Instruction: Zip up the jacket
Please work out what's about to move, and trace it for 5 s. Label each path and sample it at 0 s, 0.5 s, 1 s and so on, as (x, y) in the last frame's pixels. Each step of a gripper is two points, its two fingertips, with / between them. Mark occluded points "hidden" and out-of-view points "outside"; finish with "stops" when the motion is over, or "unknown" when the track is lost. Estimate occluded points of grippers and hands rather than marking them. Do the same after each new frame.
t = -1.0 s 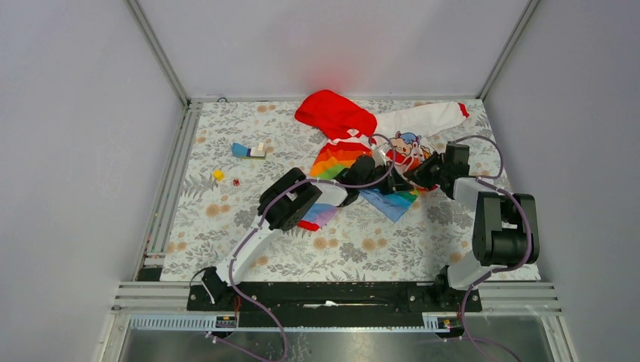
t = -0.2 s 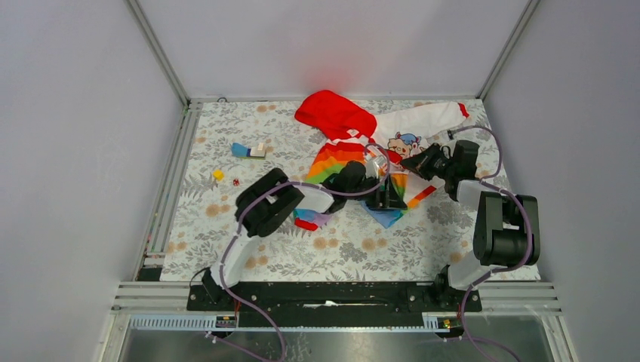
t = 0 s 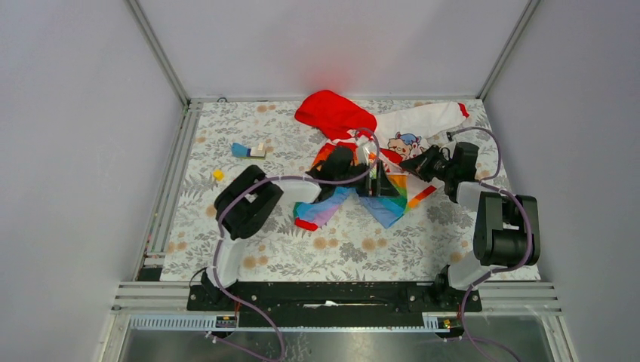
robot's left gripper: (384, 195)/(398, 194) (386, 160)/(393, 157) (396, 168)/(397, 167) (398, 167)/(399, 167) (399, 168)/(400, 167) (400, 168)/(400, 168) (402, 180)/(403, 180) (407, 180)/(407, 180) (401, 180)/(401, 180) (385, 159)/(385, 159) (359, 133)/(359, 133)
robot's right gripper: (400, 164)/(400, 164) (400, 165)/(400, 165) (401, 165)/(401, 165) (401, 165)/(401, 165) (401, 165)/(401, 165) (402, 166)/(405, 169) (412, 176)/(421, 184) (407, 190)/(412, 195) (418, 199)/(418, 199) (434, 211)/(434, 211) (437, 208)/(437, 208)

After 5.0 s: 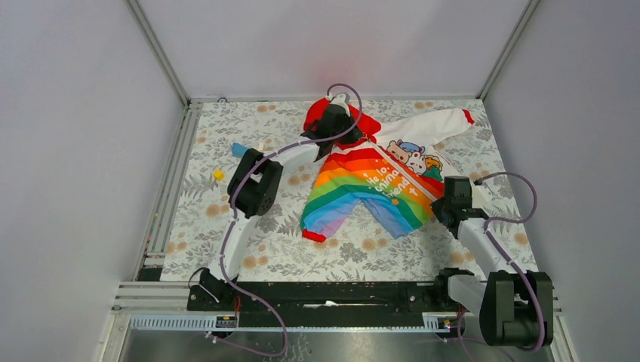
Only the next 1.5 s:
robot's left gripper: (360, 133)/(360, 133) (332, 137)/(356, 133) (294, 108)/(319, 109) (163, 110)/(182, 121)
robot's right gripper: (438, 208)/(438, 208) (431, 185)/(455, 201) (433, 137)/(460, 143) (501, 135)/(533, 139)

